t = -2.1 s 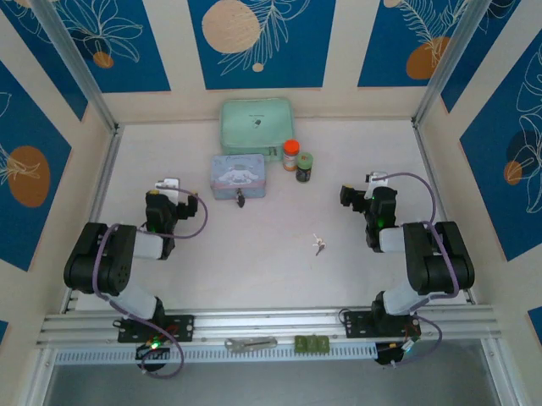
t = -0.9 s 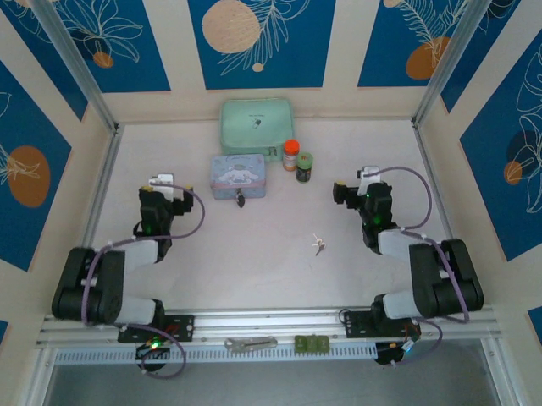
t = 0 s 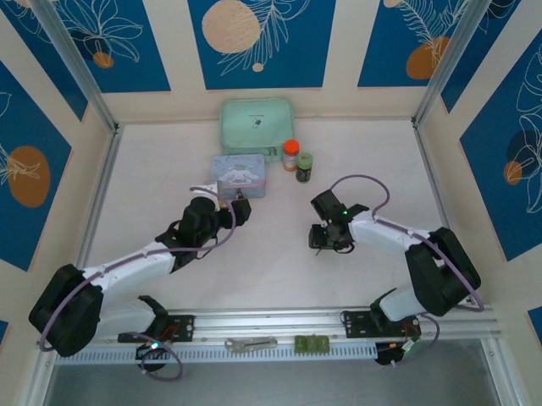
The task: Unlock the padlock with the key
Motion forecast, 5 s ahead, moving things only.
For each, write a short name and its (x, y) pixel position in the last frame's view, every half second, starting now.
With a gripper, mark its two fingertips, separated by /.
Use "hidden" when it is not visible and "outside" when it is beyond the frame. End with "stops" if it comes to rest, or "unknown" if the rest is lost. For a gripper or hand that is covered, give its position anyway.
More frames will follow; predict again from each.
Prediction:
bunch of silver keys: (318, 244) (318, 244) (316, 244) (302, 232) (291, 227) (282, 223) (281, 219) (282, 213) stops
robot's left gripper: (220, 200)/(243, 198) (224, 195)/(247, 193) (227, 196)/(250, 193) (242, 198)/(261, 193) (265, 207)/(278, 200) (274, 200)/(283, 195) (281, 199)/(281, 199) (281, 197)/(281, 197) (285, 198)/(285, 198) stops
robot's right gripper: (319, 240)/(332, 241) (322, 240)/(332, 240) (322, 237)/(323, 237) (312, 225)/(312, 225) (297, 219)/(297, 219) (291, 213)/(291, 213) (289, 209)/(289, 209) (305, 196)/(308, 197) (289, 201)/(291, 201) stops

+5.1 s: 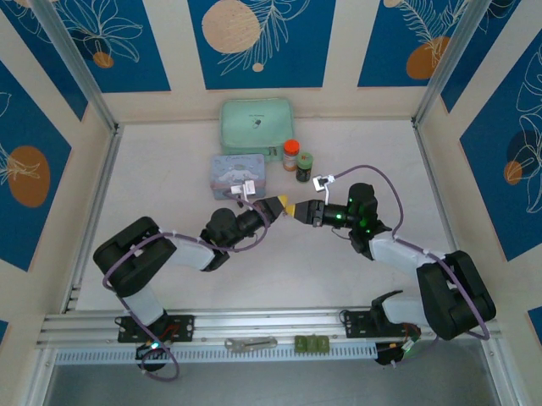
bunch of silver keys: (285, 211) (286, 213) (286, 210) (286, 210) (284, 211) (282, 213) (284, 215) (282, 218) (279, 220) (277, 222) (275, 222)
robot's left gripper: (284, 193)/(284, 193) (284, 193)/(284, 193) (286, 190)/(286, 190) (287, 190)/(287, 190) (283, 190)/(287, 188) (229, 186)/(250, 182) (224, 204)/(237, 201) (232, 200)/(242, 198) (237, 200)/(244, 198) (244, 197)/(246, 197) (252, 204)/(253, 203)
robot's right gripper: (288, 204)/(290, 204) (289, 201)/(292, 201) (290, 201)/(293, 201) (288, 199)/(290, 199) (288, 199)/(288, 199) (290, 207)/(290, 207) (288, 208)/(288, 208) (285, 212)/(286, 212) (285, 213)/(285, 213) (283, 213)/(283, 213) (281, 218)/(281, 218)

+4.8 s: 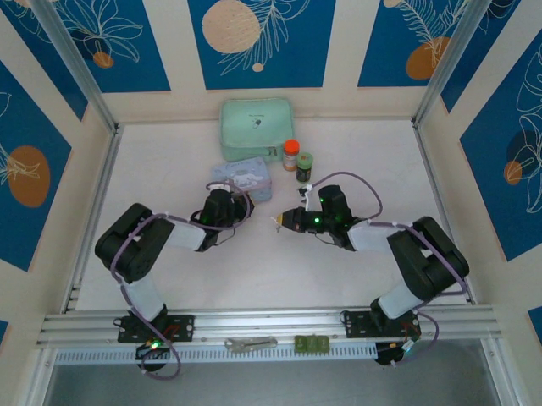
light blue tin box: (242, 182) (246, 188) (249, 186) (250, 185) (249, 185) (249, 185) (250, 186) (252, 187) (255, 188) (256, 185) (257, 184)
bunch of silver keys: (276, 222) (274, 222) (272, 220) (270, 218) (269, 217) (268, 216) (267, 215) (268, 214) (268, 213) (272, 219) (275, 223)
robot's left gripper: (250, 199)/(251, 199) (255, 203)/(256, 202) (257, 204)/(258, 203) (258, 203)/(258, 202) (258, 203)/(258, 202) (258, 203)/(258, 202) (257, 202)/(257, 201) (257, 203)/(257, 202) (263, 206)/(263, 205) (264, 204)/(264, 204) (262, 198)/(263, 197)
robot's right gripper: (281, 216)/(282, 216) (279, 216)/(279, 216) (277, 214)/(277, 214) (276, 213)/(276, 213) (272, 210)/(272, 210) (272, 210)/(272, 210) (270, 209)/(270, 209) (270, 209)/(270, 209) (272, 205)/(272, 206) (278, 211)/(278, 211) (280, 216)/(280, 216)

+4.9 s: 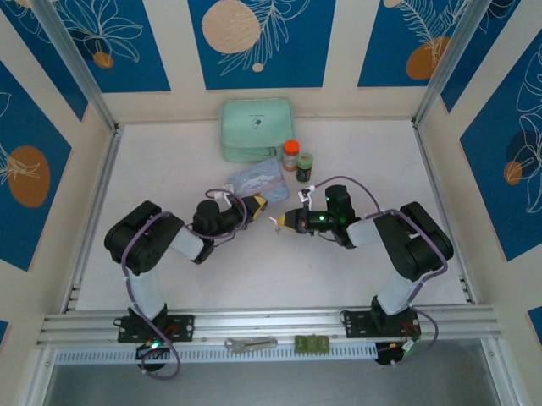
bunch of silver keys: (275, 223) (274, 220) (272, 217) (273, 217) (272, 216) (270, 215) (269, 213) (267, 211) (267, 209) stops
robot's right gripper: (280, 218)/(280, 218) (279, 211)/(279, 211) (274, 209)/(274, 209) (278, 213)/(278, 213) (277, 212)/(277, 212) (274, 211)/(274, 211) (272, 207)/(272, 207) (270, 206)/(270, 206) (269, 204)/(269, 204) (267, 201)/(268, 201) (264, 199)/(264, 199)

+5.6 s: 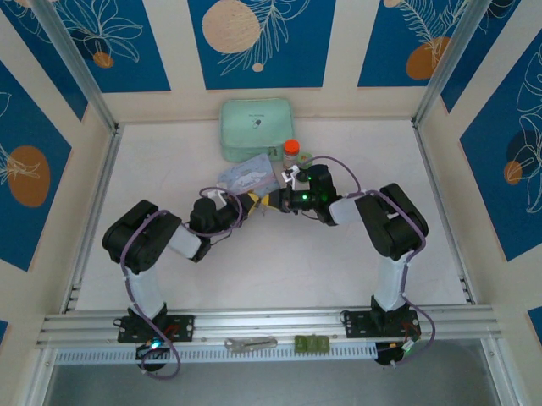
light blue tin box: (248, 179) (251, 181) (252, 176) (250, 184) (246, 193) (242, 198) (239, 200) stops
small dark padlock: (256, 202) (257, 204) (252, 198) (255, 205) (256, 218) (253, 225) (247, 225) (245, 228) hidden hidden hidden
bunch of silver keys: (262, 206) (262, 209) (259, 204) (260, 209) (262, 223) (260, 231) (256, 231) (254, 233) (252, 234) hidden hidden
robot's left gripper: (258, 196)/(258, 196) (259, 198)/(260, 197) (256, 191)/(257, 190) (256, 194)/(257, 193) (261, 208)/(261, 208) (253, 223)/(253, 222) (246, 219)/(247, 218) (231, 226)/(242, 218) (197, 217)/(211, 205) (188, 222)/(201, 208) (189, 221)/(202, 207)
robot's right gripper: (263, 198)/(263, 199) (264, 202)/(264, 202) (260, 195)/(260, 195) (261, 199)/(261, 199) (268, 208)/(270, 214) (280, 207)/(285, 215) (283, 203)/(290, 211) (280, 203)/(289, 209) (243, 220)/(255, 214) (246, 237)/(258, 226) (246, 231)/(255, 221)

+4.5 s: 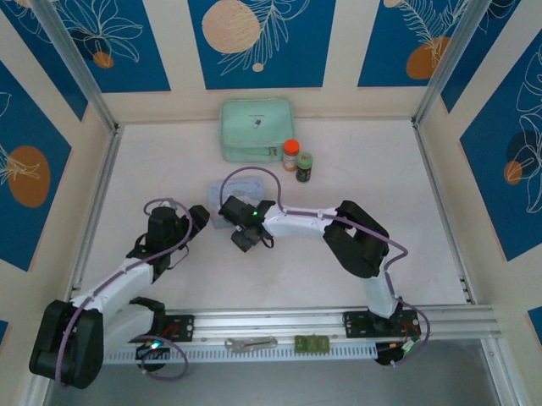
light blue tin box: (237, 202) (237, 201) (236, 200) (235, 198) (234, 197) (232, 195) (231, 190) stops
small dark padlock: hidden hidden hidden hidden hidden hidden hidden (223, 219) hidden (304, 225) (303, 227)
robot's left gripper: (188, 222)/(201, 209) (189, 221)/(202, 207) (185, 218)/(197, 204) (189, 216)/(201, 203) (190, 216)/(202, 203) (190, 214)/(201, 201) (188, 214)/(200, 201) (178, 215)/(192, 199) (172, 219)/(188, 200) stops
robot's right gripper: (246, 237)/(258, 226) (246, 231)/(255, 221) (252, 225)/(256, 220) (251, 223)/(251, 223) (245, 224)/(245, 223) (240, 220)/(240, 219) (232, 217)/(232, 216) (229, 222)/(229, 222) (271, 213)/(272, 212) (308, 216)/(309, 216) (302, 217)/(312, 218)

